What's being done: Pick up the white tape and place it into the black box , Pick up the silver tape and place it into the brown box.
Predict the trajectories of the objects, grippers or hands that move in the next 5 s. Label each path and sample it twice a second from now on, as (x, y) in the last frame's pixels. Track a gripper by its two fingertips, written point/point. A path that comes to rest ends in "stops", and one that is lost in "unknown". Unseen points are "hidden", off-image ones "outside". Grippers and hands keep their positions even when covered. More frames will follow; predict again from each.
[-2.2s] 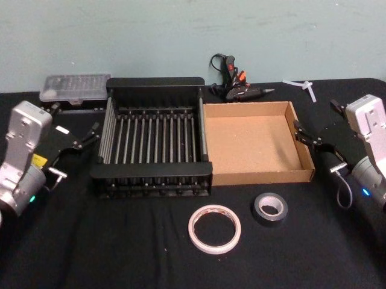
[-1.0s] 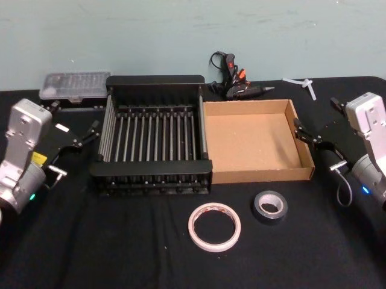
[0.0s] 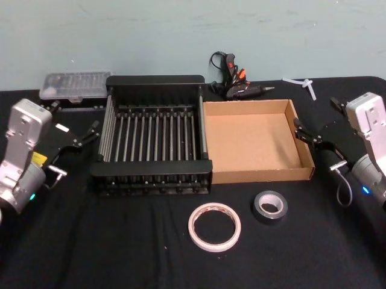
robot's right gripper: (297, 116)/(331, 98) (297, 121)/(332, 103) (296, 138)/(330, 121) (288, 175)/(320, 157) (280, 197)/(311, 179) (273, 198)/(304, 181) (270, 195)/(301, 178) (271, 195)/(301, 179) (269, 197)/(300, 181) (270, 197)/(299, 181) (275, 193)/(293, 184)

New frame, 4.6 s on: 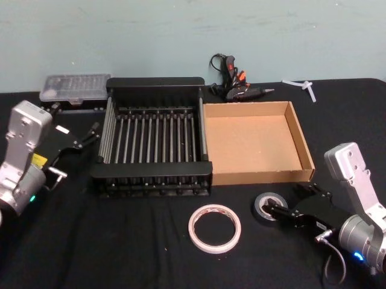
silver tape roll: (270, 208) (274, 205) (278, 205) (278, 198) (276, 170) (267, 133) (258, 117) (257, 126) (255, 135) stops
robot's right gripper: (270, 196)/(298, 182) (277, 193)/(292, 185) (283, 191)/(288, 188) (283, 184)/(288, 181) (282, 155)/(287, 152) (274, 117)/(280, 115) (265, 104)/(270, 102) (260, 115)/(266, 113) (260, 114)/(267, 112) (252, 116)/(273, 109) (247, 118)/(278, 107)

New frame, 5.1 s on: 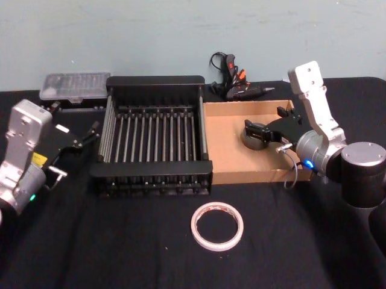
robot's right gripper: (247, 118)/(278, 107) (250, 115)/(282, 104) (253, 139)/(284, 122) (239, 183)/(267, 161) (228, 215)/(254, 190) (220, 216)/(247, 190) (217, 215)/(243, 191) (216, 217)/(242, 193) (217, 218)/(243, 194) (217, 218)/(243, 194) (221, 213)/(238, 198)

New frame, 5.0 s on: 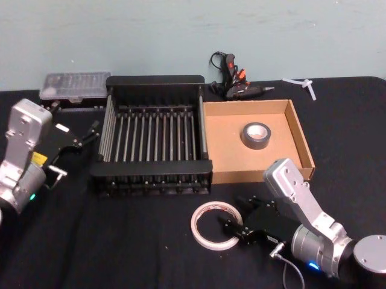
white tape roll: (217, 226) (218, 228) (220, 228) (212, 199) (204, 171) (197, 143) (180, 116) (165, 112) (160, 121) (165, 131) (169, 139)
robot's right gripper: (221, 213)/(238, 198) (229, 208)/(233, 204) (231, 206)/(233, 203) (229, 192)/(231, 189) (222, 166)/(225, 163) (210, 119)/(213, 116) (195, 89)/(198, 86) (178, 89)/(181, 87) (173, 101)/(176, 99) (174, 103)/(177, 102) (168, 106)/(180, 98)

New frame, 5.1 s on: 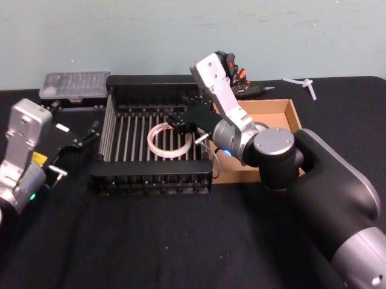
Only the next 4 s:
robot's right gripper: (166, 107)/(182, 97) (160, 110)/(188, 93) (172, 106)/(201, 87) (215, 81)/(248, 64) (275, 88)/(312, 76) (288, 116)/(323, 106) (286, 125)/(321, 114) stops

